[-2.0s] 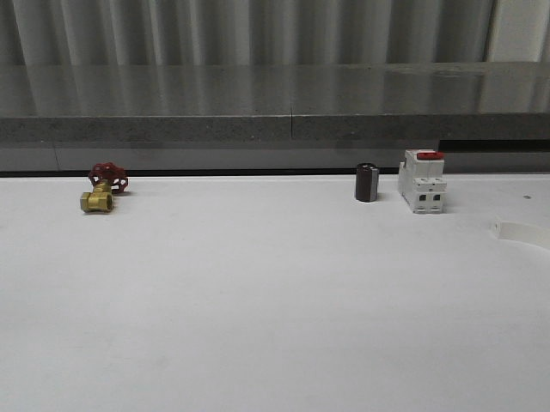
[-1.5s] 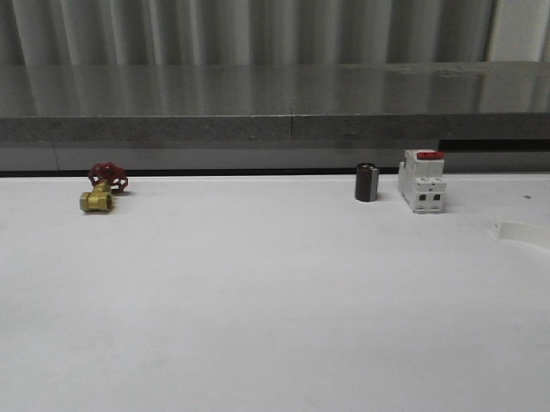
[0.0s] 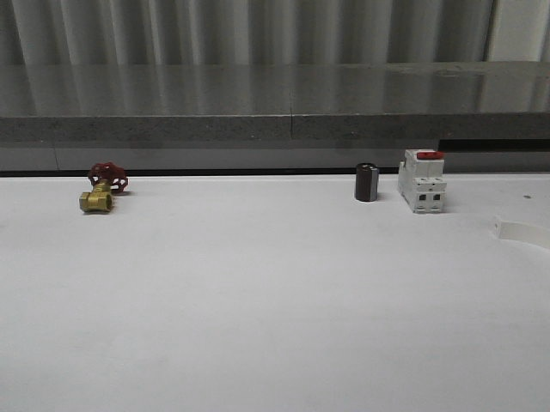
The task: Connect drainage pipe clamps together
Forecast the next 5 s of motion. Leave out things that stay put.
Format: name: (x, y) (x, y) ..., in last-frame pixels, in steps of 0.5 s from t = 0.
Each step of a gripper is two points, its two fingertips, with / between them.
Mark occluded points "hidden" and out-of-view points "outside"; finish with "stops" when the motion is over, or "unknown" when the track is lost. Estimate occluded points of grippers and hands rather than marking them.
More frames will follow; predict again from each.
white half-ring pipe clamp: hidden hidden hidden hidden hidden hidden hidden (57, 172) (169, 197) (213, 228) (215, 241)
robot's left gripper: outside outside outside outside outside outside outside outside (151, 219)/(167, 216) (186, 240)/(202, 237) (182, 259)/(198, 257)

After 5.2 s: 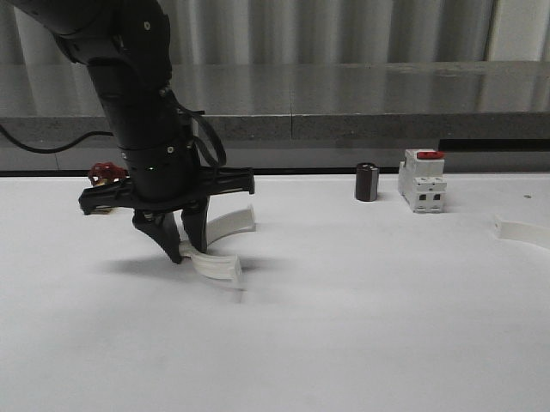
white half-ring pipe clamp: (216, 245) (218, 253) stops
robot's left gripper: (183, 258)/(200, 256) (155, 247)/(218, 242) (19, 70)/(92, 67) outside outside outside stops

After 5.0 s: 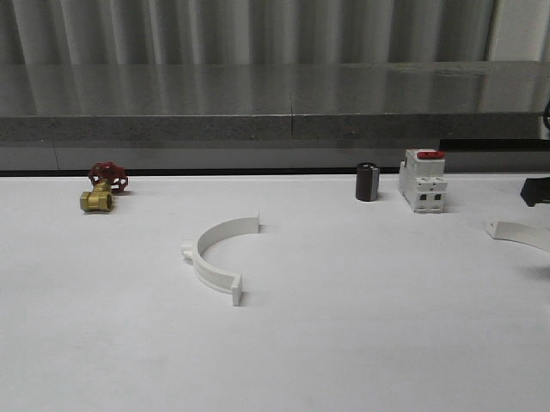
white half-ring pipe clamp: (544, 251) (483, 224) (394, 217) (339, 238) (305, 256) (291, 256) (284, 256) (278, 257) stops
robot's right gripper: outside outside (405, 197)/(426, 199) (353, 243)/(373, 245) (324, 247)/(344, 249) (313, 259)/(333, 261) (300, 258)/(320, 262) (281, 253)/(319, 261) (294, 236)/(335, 242) (317, 86)/(370, 93) outside

